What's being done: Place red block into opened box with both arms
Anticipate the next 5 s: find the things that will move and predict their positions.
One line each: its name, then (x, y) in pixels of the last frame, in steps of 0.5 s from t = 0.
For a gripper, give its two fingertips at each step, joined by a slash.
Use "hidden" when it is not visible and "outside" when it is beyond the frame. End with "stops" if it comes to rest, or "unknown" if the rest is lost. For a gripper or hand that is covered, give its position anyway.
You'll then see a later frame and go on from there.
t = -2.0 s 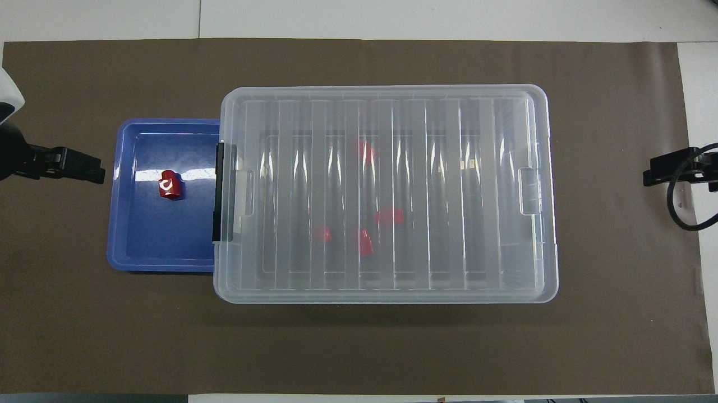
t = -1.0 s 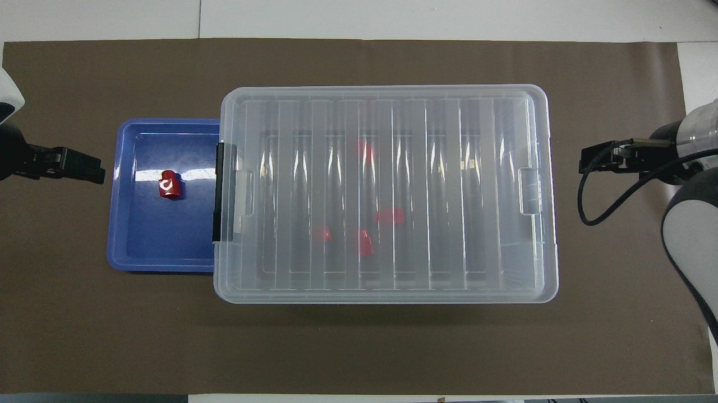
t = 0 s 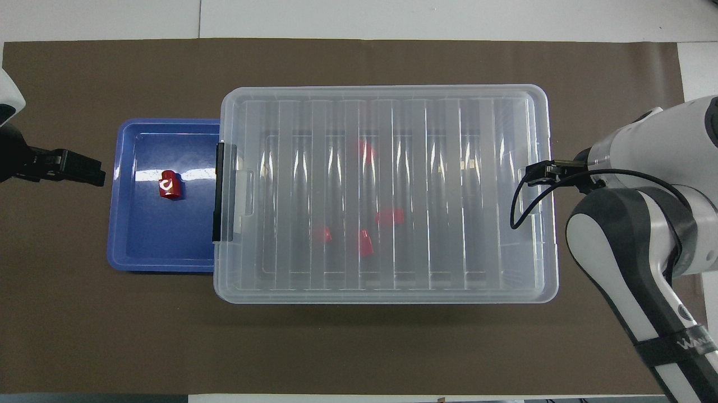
clear ribbed plastic lid: (387, 194) (405, 194) (442, 195) (485, 195) (506, 196) (517, 196) stops
small red block: (169, 185) (169, 185) (169, 185) (169, 185) (169, 185) (171, 185) (161, 174) (173, 162) hidden hidden hidden
robot's left gripper: (94, 176)/(33, 173) (102, 164)/(43, 161) (147, 175)/(99, 173) (177, 187)/(136, 186) (187, 190)/(148, 191) (182, 184)/(158, 186) (167, 174)/(152, 175) (178, 165)/(159, 166) (283, 176)/(266, 178) (306, 176)/(291, 177) (310, 174)/(296, 175)
robot's right gripper: (580, 185)/(533, 180) (605, 185)/(558, 183) (642, 183)/(596, 185) (686, 186)/(639, 189) (708, 188)/(660, 192) outside/(673, 193) outside/(679, 193) (715, 171)/(663, 178) (689, 174)/(630, 173) (688, 177)/(629, 174) (690, 180)/(631, 177)

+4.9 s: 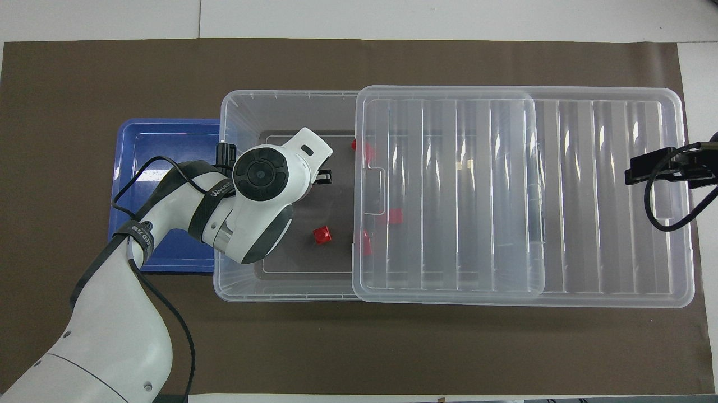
clear ribbed plastic lid: (522, 196) (522, 196) (522, 196) (522, 196) (522, 196) (520, 196) (499, 194) (455, 193) (414, 193) (401, 193) (397, 193)
robot's left gripper: (309, 175)/(295, 176) (316, 172)/(294, 176) (315, 162)/(273, 170) (269, 161)/(219, 169) (197, 157)/(145, 161) (128, 157)/(71, 155) (99, 161)/(39, 158) (102, 171)/(43, 168) (103, 180)/(44, 177) stops
robot's right gripper: (690, 180)/(631, 177) (690, 180)/(631, 178) (701, 176)/(668, 180) outside (710, 186)/(709, 186) (697, 189)/(697, 189) (661, 182)/(661, 182) (621, 177)/(620, 177) (578, 176)/(577, 176) (563, 177)/(563, 177) (561, 177)/(561, 177)

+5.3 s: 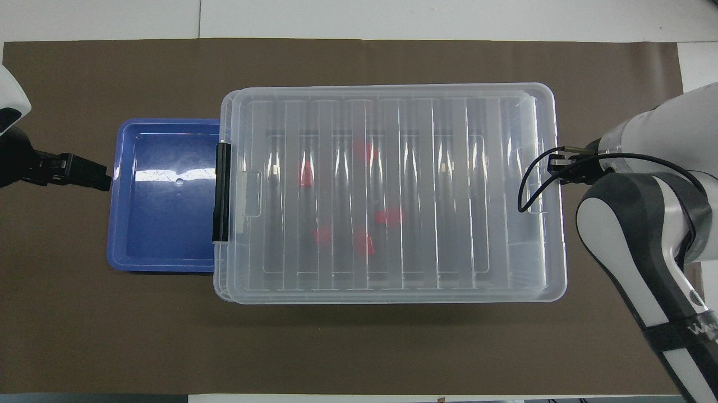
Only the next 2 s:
robot's right gripper: (561, 178)/(561, 177) (557, 178)/(557, 178) (575, 177)/(571, 176) (650, 173)/(609, 166) (686, 180)/(625, 170)

